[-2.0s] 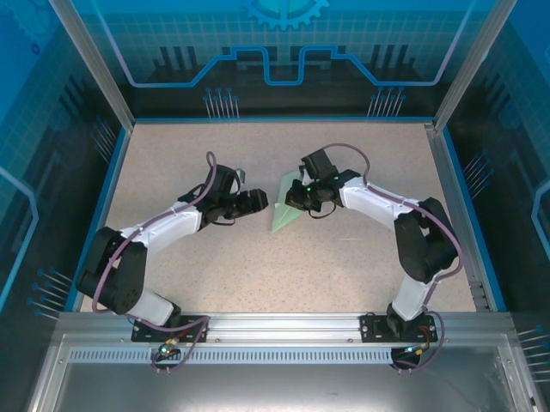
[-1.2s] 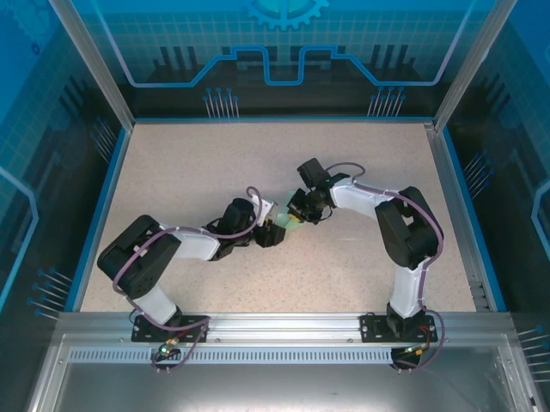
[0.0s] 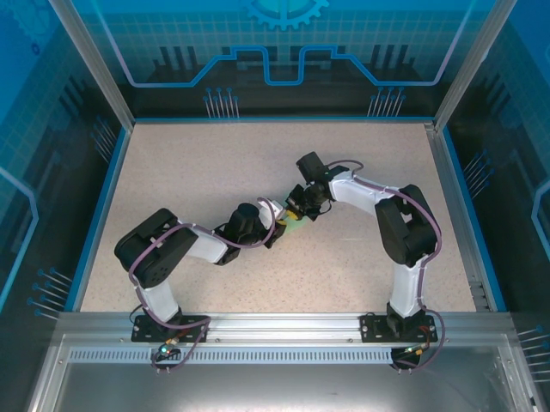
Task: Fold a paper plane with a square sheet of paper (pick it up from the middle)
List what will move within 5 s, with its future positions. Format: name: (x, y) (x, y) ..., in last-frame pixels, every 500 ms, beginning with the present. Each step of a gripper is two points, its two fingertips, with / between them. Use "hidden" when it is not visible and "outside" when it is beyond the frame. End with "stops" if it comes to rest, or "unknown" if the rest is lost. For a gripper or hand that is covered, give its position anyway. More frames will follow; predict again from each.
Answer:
light green folded paper: (292, 215) (293, 215) (294, 215) (303, 218) (313, 222) (320, 224) (317, 219) stops
robot's left gripper: (281, 221)/(285, 224) (283, 224)/(285, 226) (283, 225)/(285, 226) (287, 207)/(289, 208) (297, 219)/(298, 220) (302, 227)/(303, 229) (298, 227)/(299, 228) (282, 201)/(283, 201) (289, 214)/(291, 215) (298, 221)/(300, 222) (302, 223)/(304, 223)
robot's right gripper: (289, 215)/(289, 215) (288, 195)/(302, 204) (291, 210)/(303, 215) (310, 182)/(326, 191) (318, 188)/(335, 197) (319, 191)/(336, 201) (322, 203)/(340, 214) (321, 196)/(339, 207) (319, 198)/(336, 210) (314, 201)/(330, 213) (308, 208)/(322, 216)

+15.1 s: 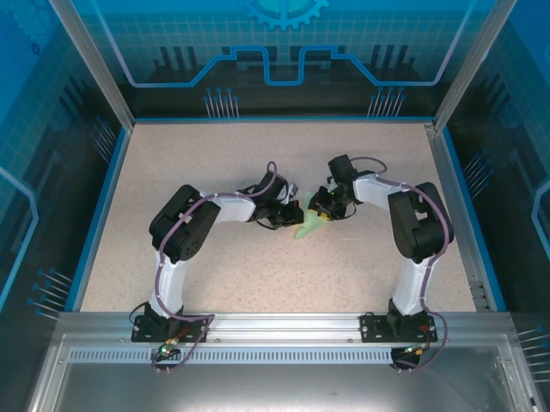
robot's right gripper: (311, 211)/(318, 215) (309, 207)/(311, 208) (308, 218)/(309, 218) (314, 212)/(315, 213) (310, 214)/(310, 214) (326, 194)/(327, 194) (312, 199)/(313, 199) (313, 206)/(314, 207) (326, 192)/(327, 192) (330, 188)/(331, 189) (307, 208)/(308, 209)

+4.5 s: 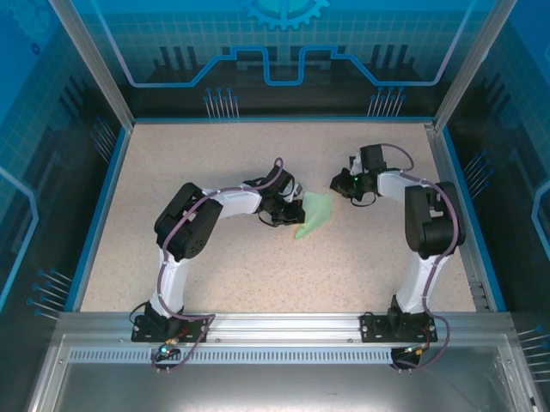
robot's left gripper: (302, 223)/(302, 223) (302, 223)/(302, 223) (302, 225)/(302, 225) (304, 225)/(307, 224) (304, 232)/(307, 231) (302, 238)/(305, 237) (301, 239)/(304, 238) (298, 231)/(302, 230) (300, 238)/(303, 237) (299, 242)/(302, 241) (294, 234)/(297, 233)
robot's right gripper: (330, 188)/(332, 189) (307, 208)/(308, 209) (307, 215)/(308, 215) stops

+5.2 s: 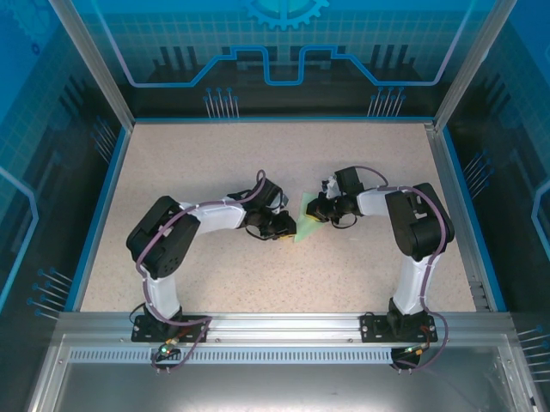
robot's left gripper: (291, 235)/(294, 234) (293, 241)/(294, 241) (294, 242)/(295, 242) (296, 244)/(296, 244) (300, 234)/(302, 234) (301, 237)/(302, 236) (299, 240)/(300, 240) (298, 241)/(299, 241) (291, 247)/(292, 247) (298, 231)/(299, 231) (298, 237)/(298, 237)

